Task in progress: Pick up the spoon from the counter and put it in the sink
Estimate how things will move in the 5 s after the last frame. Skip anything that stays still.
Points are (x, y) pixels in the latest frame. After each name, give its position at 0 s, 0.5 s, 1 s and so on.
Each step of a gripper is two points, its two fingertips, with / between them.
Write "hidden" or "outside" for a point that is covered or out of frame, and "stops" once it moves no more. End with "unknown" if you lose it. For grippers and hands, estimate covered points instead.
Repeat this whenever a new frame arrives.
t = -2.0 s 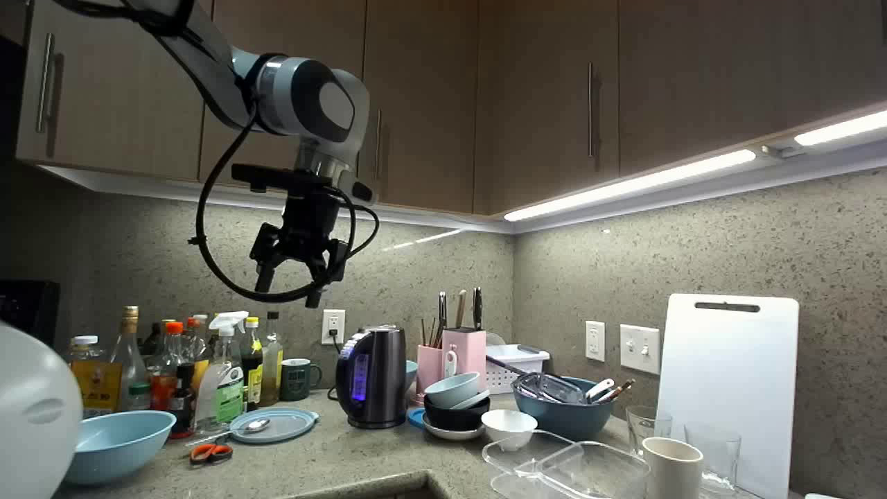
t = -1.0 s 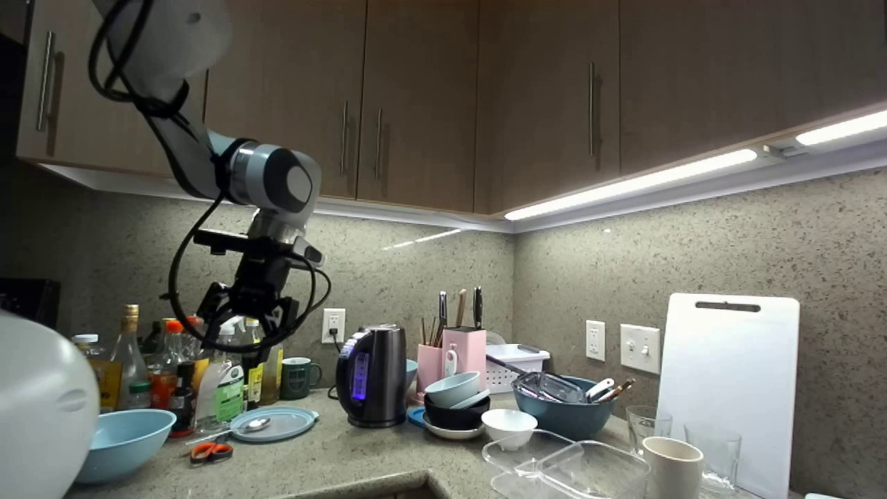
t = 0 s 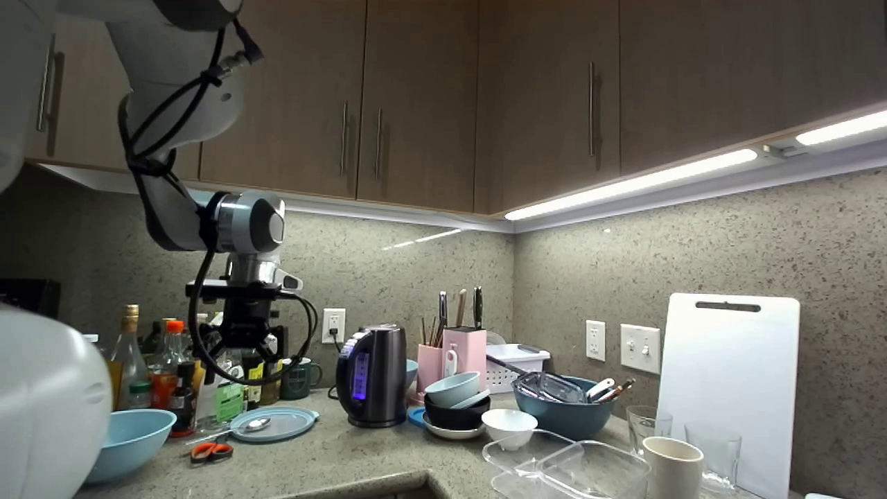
metal spoon: (238, 430) (238, 430) (238, 430) (238, 430) (238, 429) (238, 429) (238, 427) (236, 424) (242, 415) (258, 400) (274, 384)
gripper: (264, 385)/(212, 385) (272, 407)/(223, 417) (258, 414)/(213, 414) (259, 428)/(222, 424) (240, 428)/(206, 419) (229, 450)/(204, 441) (225, 443)/(214, 439) (224, 440)/(219, 439) (218, 426)/(212, 425) (225, 406)/(221, 405) (248, 395)/(245, 393)

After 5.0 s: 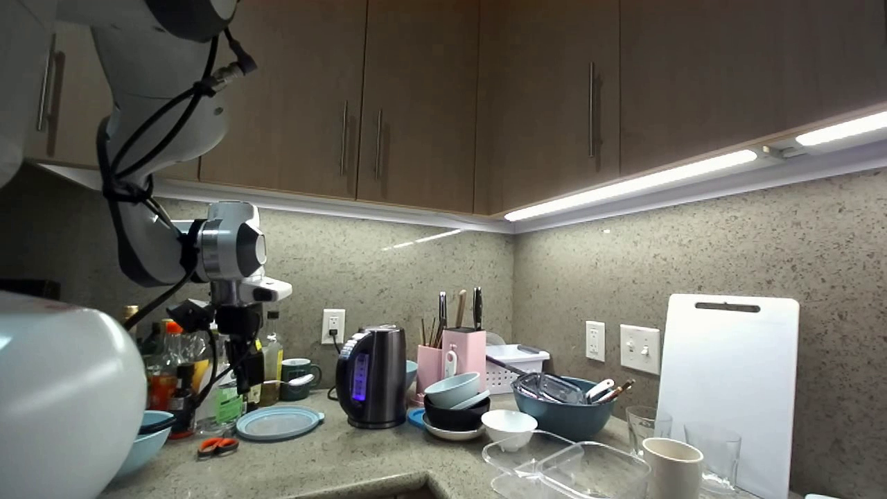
metal spoon: (274, 384) (279, 382) (346, 356) (385, 353) (440, 349) (519, 350) (608, 353) (569, 384) (584, 386) (588, 386) (639, 395)
gripper: (248, 395)/(245, 393) (252, 394)/(249, 392) (333, 369)/(331, 365) (372, 368)/(372, 363) (380, 367)/(380, 362) (517, 361)/(519, 354) (547, 361)/(549, 353) (499, 381)/(503, 375) (510, 370)/(516, 363) (511, 370)/(517, 363) (579, 385)/(583, 378)

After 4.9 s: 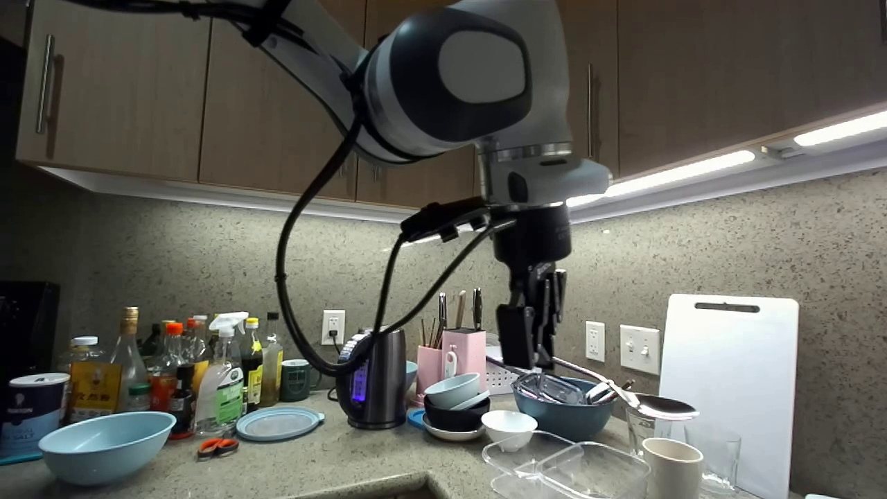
metal spoon: (625, 392) (679, 402) (712, 369) (781, 337) (805, 375) (804, 444) (811, 496) (815, 498) hidden hidden hidden
gripper: (540, 377)/(545, 370) (610, 396)/(614, 388) (621, 368)/(623, 361) (730, 328)/(725, 321) (732, 353)/(726, 346) (746, 443)/(739, 436) outside outside outside outside outside

